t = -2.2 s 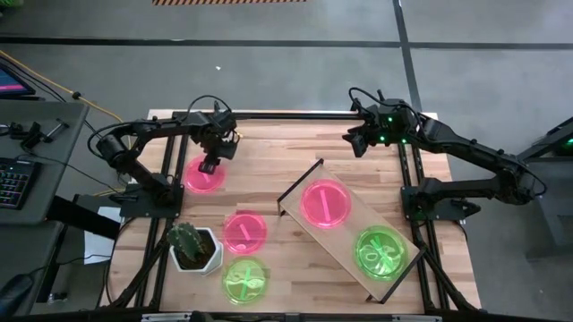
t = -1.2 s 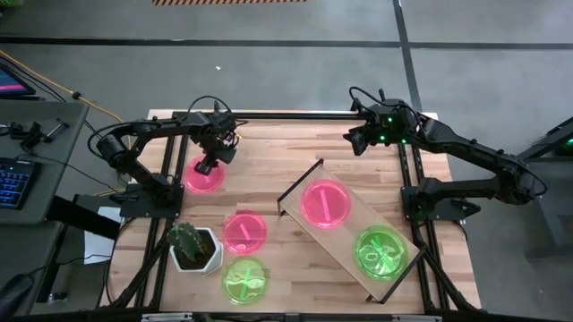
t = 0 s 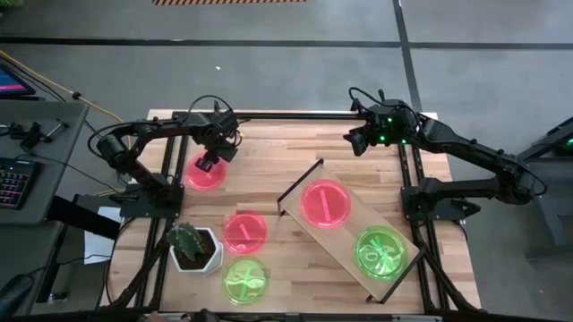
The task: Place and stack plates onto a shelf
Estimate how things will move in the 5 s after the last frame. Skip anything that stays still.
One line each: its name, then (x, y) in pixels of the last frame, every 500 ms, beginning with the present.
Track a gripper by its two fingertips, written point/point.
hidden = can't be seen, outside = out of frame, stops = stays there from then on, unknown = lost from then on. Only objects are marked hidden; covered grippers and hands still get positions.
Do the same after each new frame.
pink plastic plate: (205, 171) (212, 167) (229, 158) (258, 125) (295, 143) (328, 187) (328, 199) (328, 205) stops
robot's left gripper: (223, 153)/(219, 159) (222, 156)/(219, 162) (231, 139)/(231, 139) (237, 95)/(237, 95) (278, 130)/(278, 130) (312, 176)/(312, 176) (314, 185)/(314, 185) (312, 186)/(312, 187) (316, 183)/(318, 187) (316, 174)/(319, 180) (297, 156)/(299, 162)
robot's right gripper: (344, 137)/(349, 133) (344, 137)/(349, 133) (345, 136)/(350, 132) (344, 137)/(349, 133) (354, 116)/(359, 112) (357, 117)/(363, 113) (357, 116)/(363, 113) (357, 116)/(363, 114) (357, 117)/(363, 113) (356, 117)/(362, 114) (355, 134)/(358, 129)

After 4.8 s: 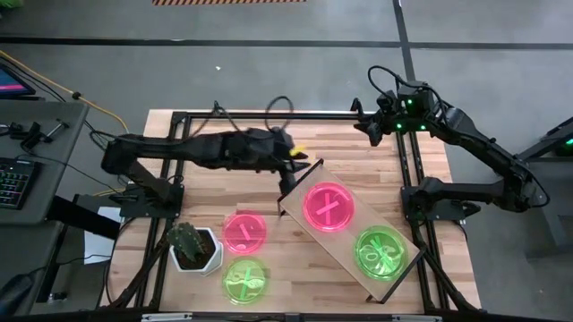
pink plastic plate: (244, 233) (244, 233) (244, 233) (244, 233) (244, 233) (244, 232) (244, 232) (244, 230) (244, 206) (257, 165) (281, 151)
robot's left gripper: (308, 157)/(310, 163) (280, 153)/(281, 159) (276, 156)/(277, 162) (276, 169)/(276, 176) (250, 199)/(250, 205) (257, 211)/(256, 216) (254, 209)/(252, 215) (252, 210)/(251, 213) (247, 192)/(247, 192) (241, 130)/(241, 130) (274, 141)/(274, 141)
robot's right gripper: (354, 125)/(358, 121) (354, 151)/(355, 144) (341, 172)/(340, 168) (342, 160)/(342, 154) (341, 160)/(341, 154) (339, 163)/(339, 157) (339, 164)/(339, 158) (339, 164)/(339, 158) (339, 164)/(339, 158) (339, 164)/(339, 158) (345, 146)/(347, 142)

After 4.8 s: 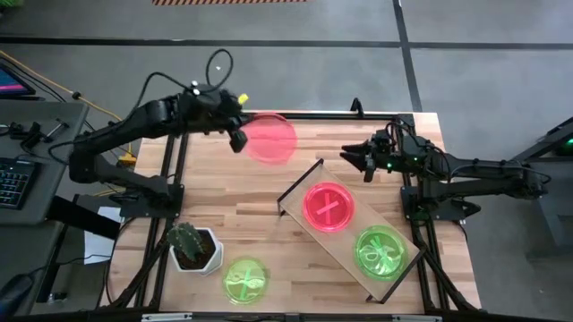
pink plastic plate: (269, 139) (299, 168) (328, 198) (331, 205) stops
robot's left gripper: (252, 117)/(252, 117) (309, 176)/(309, 176) (321, 183)/(321, 183) (318, 183)/(318, 183) (317, 182)/(319, 186) (317, 174)/(319, 182) (308, 142)/(310, 151) (281, 136)/(283, 143) (271, 142)/(271, 151) (275, 199)/(270, 209) (271, 258)/(265, 266)
robot's right gripper: (340, 155)/(341, 150) (348, 139)/(351, 135) (347, 143)/(350, 139) (347, 144)/(350, 140) (347, 143)/(350, 139) (347, 142)/(350, 138) (348, 143)/(350, 138) (346, 153)/(346, 147) (336, 161)/(334, 154) (337, 158)/(337, 151) (344, 167)/(345, 159)

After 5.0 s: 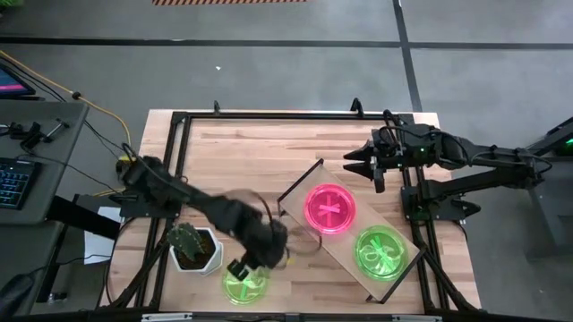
green plastic plate: (245, 280) (245, 280) (245, 280) (242, 281) (248, 277) (259, 269) (297, 251) (356, 231) (380, 238) (383, 245) (383, 250)
robot's left gripper: (271, 258)/(265, 266) (276, 270)/(268, 275) (269, 273)/(261, 276) (266, 270)/(259, 273) (264, 269)/(264, 269) (272, 247)/(272, 247) (296, 223)/(296, 223) (336, 208)/(336, 208) (361, 217)/(361, 217) (367, 220)/(367, 220) (368, 228)/(368, 229)
robot's right gripper: (344, 167)/(345, 159) (345, 167)/(346, 159) (345, 165)/(346, 157) (345, 165)/(346, 157) (345, 165)/(346, 157) (345, 164)/(346, 156) (346, 162)/(347, 154) (365, 136)/(367, 129) stops

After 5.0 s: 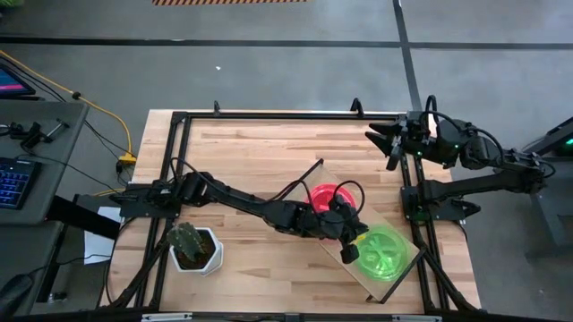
robot's left gripper: (368, 228)/(368, 229) (362, 222)/(363, 232) (335, 179)/(336, 187) (272, 158)/(272, 160) (234, 160)/(234, 160) (224, 166)/(224, 166) (222, 170)/(222, 170) stops
robot's right gripper: (366, 133)/(369, 127) (366, 134)/(369, 127) (365, 139)/(369, 133) (359, 146)/(362, 139) (359, 145)/(359, 144) (359, 155)/(359, 155) (362, 165)/(362, 165) (366, 172)/(366, 172) (363, 176)/(363, 176) (358, 180)/(358, 180) (358, 180)/(358, 180)

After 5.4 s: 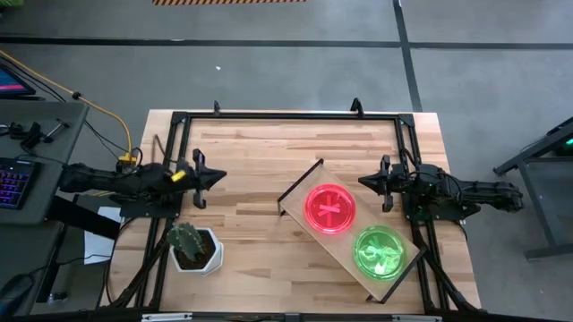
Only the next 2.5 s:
robot's left gripper: (225, 172)/(225, 172) (225, 185)/(225, 185) stops

